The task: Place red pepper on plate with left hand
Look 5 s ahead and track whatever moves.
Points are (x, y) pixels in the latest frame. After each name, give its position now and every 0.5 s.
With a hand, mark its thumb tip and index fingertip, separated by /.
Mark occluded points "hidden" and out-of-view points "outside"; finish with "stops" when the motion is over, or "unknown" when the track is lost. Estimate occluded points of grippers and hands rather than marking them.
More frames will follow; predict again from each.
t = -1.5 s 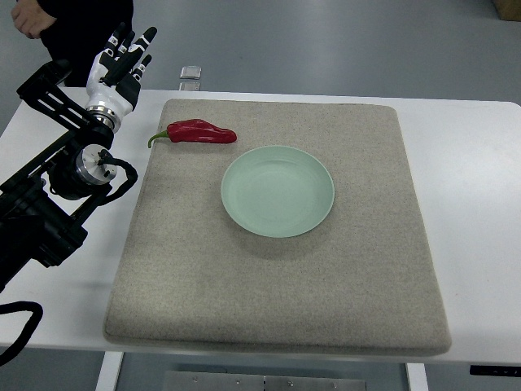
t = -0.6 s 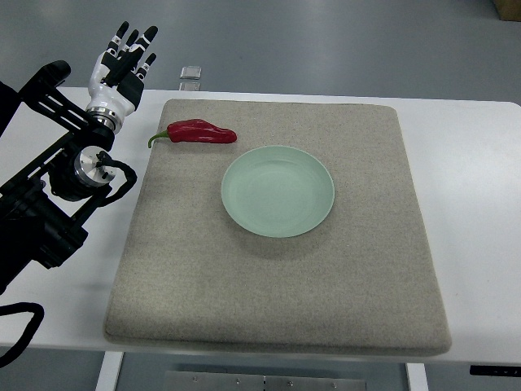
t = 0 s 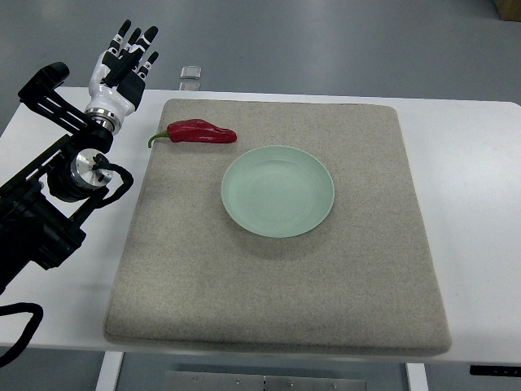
black and white robot hand: (155, 29)/(128, 22) (167, 35)/(137, 17) (178, 42)/(146, 11) (189, 49)/(156, 6) (207, 91)/(195, 37) (204, 118)/(207, 62) (192, 132)/(202, 79) (187, 143)/(199, 94) (187, 146)/(198, 104) (189, 146)/(198, 112) (191, 145)/(200, 117)

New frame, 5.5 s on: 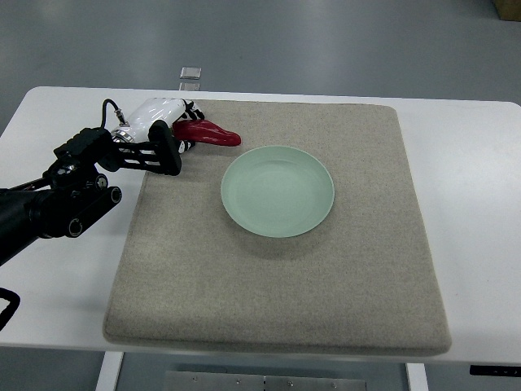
red pepper: (203, 133) (208, 129) (214, 125) (232, 134) (258, 151) (285, 168) (288, 179) stops
black and white robot hand: (194, 143)/(203, 118) (200, 140)/(207, 115) (206, 137)/(212, 111) (223, 145)/(232, 120) (247, 159)/(261, 136) (272, 174)/(289, 151) (274, 185)/(294, 164) (273, 188)/(293, 167) (273, 180)/(294, 148) (271, 165)/(295, 104) (245, 106)/(230, 34)

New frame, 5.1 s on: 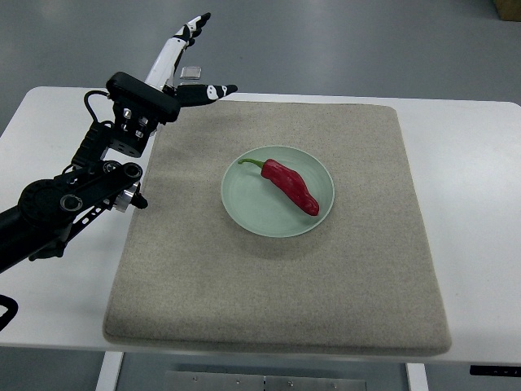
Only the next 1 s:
black and white robot hand: (236, 88)/(209, 15) (198, 56)/(156, 25) (176, 62)/(144, 49)

